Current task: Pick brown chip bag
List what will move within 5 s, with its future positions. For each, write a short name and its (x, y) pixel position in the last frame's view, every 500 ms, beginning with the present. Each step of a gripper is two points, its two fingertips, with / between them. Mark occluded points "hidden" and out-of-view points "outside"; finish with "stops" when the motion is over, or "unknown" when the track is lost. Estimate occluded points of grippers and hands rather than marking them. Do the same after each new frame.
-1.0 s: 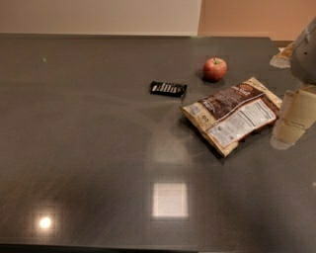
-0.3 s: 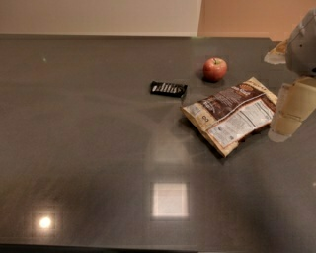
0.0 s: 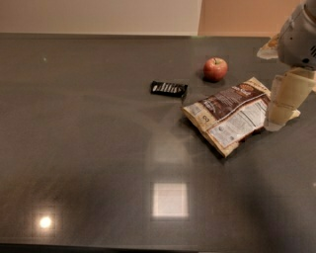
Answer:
brown chip bag: (239, 116) (239, 116) (239, 116) (239, 116) (239, 116) (240, 115) (240, 115) (242, 111) (242, 106) (236, 99) (230, 90)
robot gripper: (260, 55)/(271, 128) (256, 51)/(268, 113) (255, 53)/(267, 106) (250, 63)/(263, 114) (245, 74)/(260, 121) (241, 84)/(256, 126) (240, 94)/(251, 125) (244, 101)/(249, 118) (245, 101)/(249, 108) (240, 93)/(244, 99) (236, 83)/(241, 89)

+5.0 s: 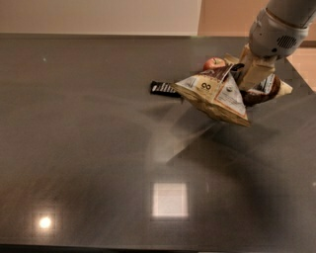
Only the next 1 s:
brown chip bag: (230, 90) (230, 85) (233, 83)
robot gripper: (236, 83)/(241, 89) (238, 78)/(243, 84) (244, 75)/(250, 82)

